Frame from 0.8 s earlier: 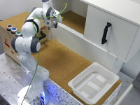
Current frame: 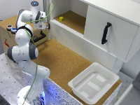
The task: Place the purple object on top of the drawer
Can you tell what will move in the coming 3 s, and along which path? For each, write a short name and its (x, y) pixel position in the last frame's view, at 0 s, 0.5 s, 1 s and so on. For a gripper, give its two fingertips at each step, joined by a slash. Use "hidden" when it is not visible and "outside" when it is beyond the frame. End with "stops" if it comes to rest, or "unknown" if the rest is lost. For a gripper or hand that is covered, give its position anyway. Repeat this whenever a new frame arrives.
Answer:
white robot gripper: (37, 39)/(35, 37) (30, 37)/(29, 36) (27, 36)/(25, 34) (25, 35)/(24, 33) (24, 34)/(23, 32) (25, 33)/(24, 32) (27, 32)/(25, 31)

